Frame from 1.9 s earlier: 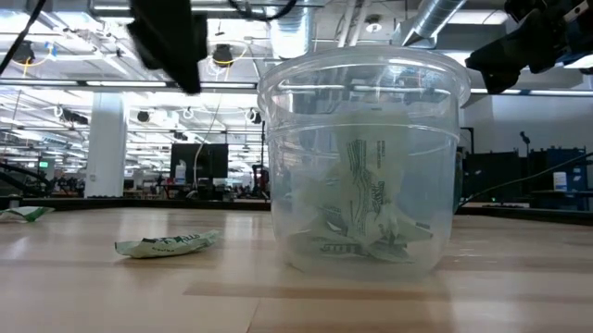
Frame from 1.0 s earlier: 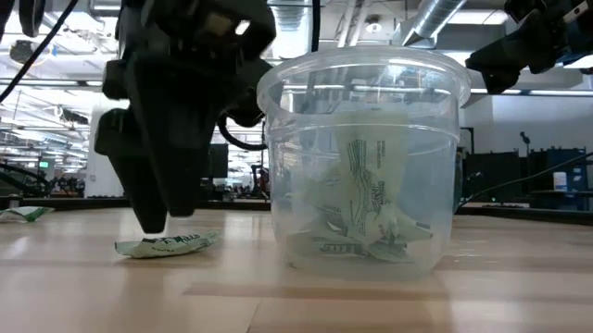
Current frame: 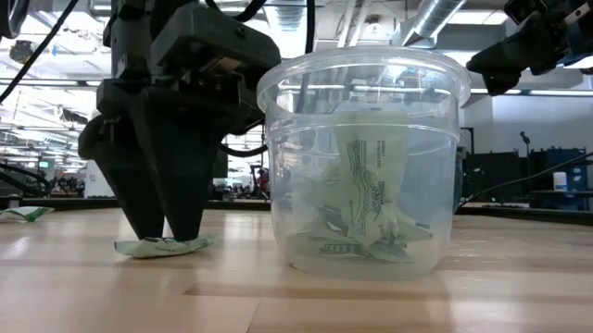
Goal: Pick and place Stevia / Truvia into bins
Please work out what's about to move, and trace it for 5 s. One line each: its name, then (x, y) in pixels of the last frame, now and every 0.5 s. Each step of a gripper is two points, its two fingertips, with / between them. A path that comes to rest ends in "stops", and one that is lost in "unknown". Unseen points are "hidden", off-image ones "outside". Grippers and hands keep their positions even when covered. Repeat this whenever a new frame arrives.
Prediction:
light green Stevia packet: (165, 246) (161, 240) (168, 233) (169, 231) (169, 230) (169, 229) (169, 229) (169, 229) (170, 229) (180, 217) (221, 168)
clear plastic tub with packets: (362, 161) (361, 154) (389, 157) stops
robot's left gripper: (153, 252)/(181, 254) (144, 245)/(169, 254) (154, 230)/(174, 243) (164, 218)/(180, 231) (180, 210)/(190, 225) (193, 191)/(184, 203) (193, 200)/(156, 209) (190, 222)/(150, 235) (184, 236)/(149, 245) (184, 239)/(182, 240) (255, 132)/(255, 132)

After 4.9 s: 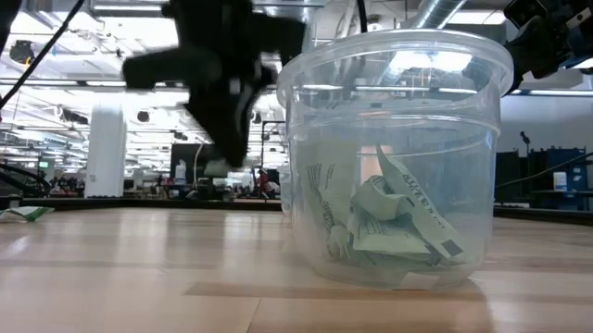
robot's left gripper: (239, 169)/(239, 169) (308, 56)/(308, 56) (308, 114)/(308, 114) (306, 158)/(307, 158) (303, 139)/(306, 133) (200, 97)/(202, 88) (116, 89)/(120, 86) (50, 154)/(55, 153) outside/(10, 188) (4, 208)/(13, 205) (23, 206)/(38, 203)

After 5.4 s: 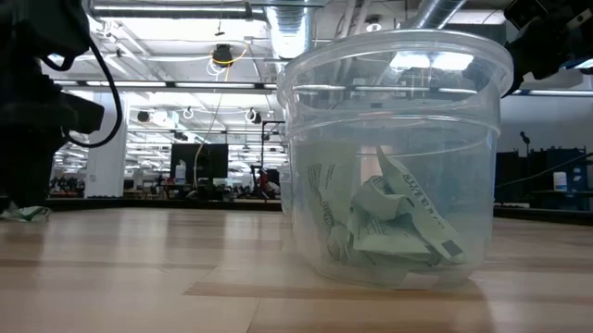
green and white Truvia packet: (25, 213) (24, 214) (52, 201) (80, 187) (151, 149) (249, 94) (347, 39) (390, 99) (419, 189) (428, 189) (429, 189)
robot's left gripper: (26, 205)/(38, 204) (22, 209)/(24, 213) (21, 219)/(15, 226) (40, 218)/(40, 219) (198, 86)/(198, 85) outside (345, 68)/(345, 66) (362, 30)/(361, 26) (383, 29)/outside (224, 78)/(202, 25) (109, 93)/(96, 87)

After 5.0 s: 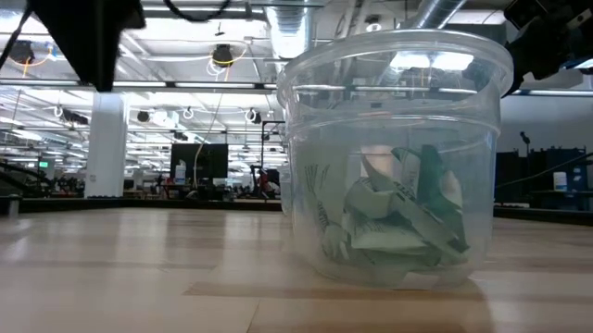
light green Stevia packet: hidden hidden hidden hidden hidden hidden hidden (2, 224) (37, 201) hidden (324, 6)
robot's left gripper: (109, 93)/(96, 87) (43, 73)/(34, 70) (5, 126)/(1, 119) outside outside outside outside outside (7, 230)/(7, 230) (161, 95)/(161, 95) outside

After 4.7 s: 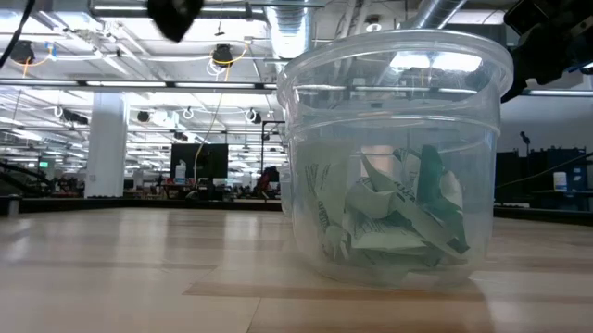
green and white Truvia packet: (429, 189) (429, 189) (429, 189) (431, 192) (437, 205) stops
light green Stevia packet: hidden (324, 6) (361, 9) (390, 42) (412, 166) stops
robot's left gripper: outside (323, 28)/(323, 27) (355, 31)/(355, 31) (360, 37)/(355, 19) outside outside outside outside outside outside (145, 3)/(145, 3)
robot's right gripper: (477, 78)/(472, 82) (478, 79)/(472, 82) (478, 79)/(473, 83) (478, 79)/(473, 83) (478, 79)/(473, 83) (478, 79)/(473, 83) (475, 73)/(470, 77) outside outside outside outside

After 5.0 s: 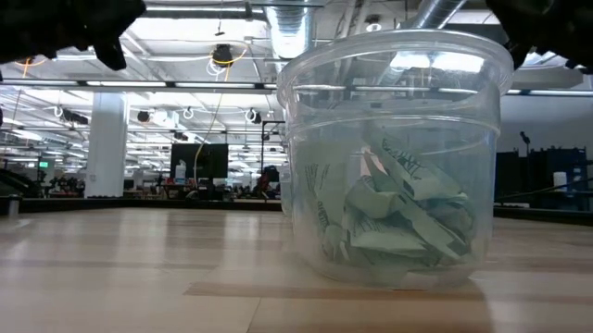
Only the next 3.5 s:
robot's left gripper: (145, 3)/(145, 3) (154, 42)/(154, 42) (156, 81)/(156, 81) stops
robot's right gripper: outside (469, 45)/(469, 45) (467, 84)/(467, 84) stops

